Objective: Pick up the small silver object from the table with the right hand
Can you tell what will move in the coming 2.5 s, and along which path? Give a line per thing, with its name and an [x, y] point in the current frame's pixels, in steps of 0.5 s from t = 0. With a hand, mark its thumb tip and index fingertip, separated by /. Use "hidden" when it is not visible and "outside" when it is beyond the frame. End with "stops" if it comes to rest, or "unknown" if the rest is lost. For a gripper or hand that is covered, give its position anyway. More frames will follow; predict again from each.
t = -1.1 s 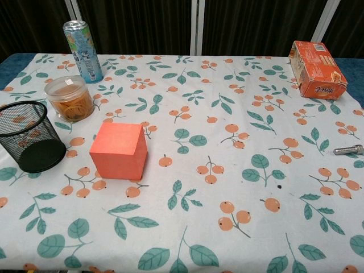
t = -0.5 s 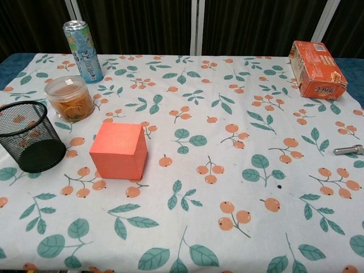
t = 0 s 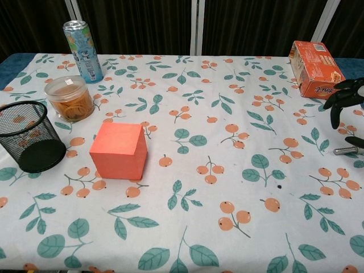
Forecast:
silver bolt: [349, 150] [346, 148] [334, 141] [294, 123] [271, 126] [272, 129]
right robot hand: [346, 139]/[335, 127] [341, 148]/[334, 140] [334, 145]/[329, 138] [302, 121]/[298, 113] [277, 121]/[272, 112] [278, 120]/[262, 100]

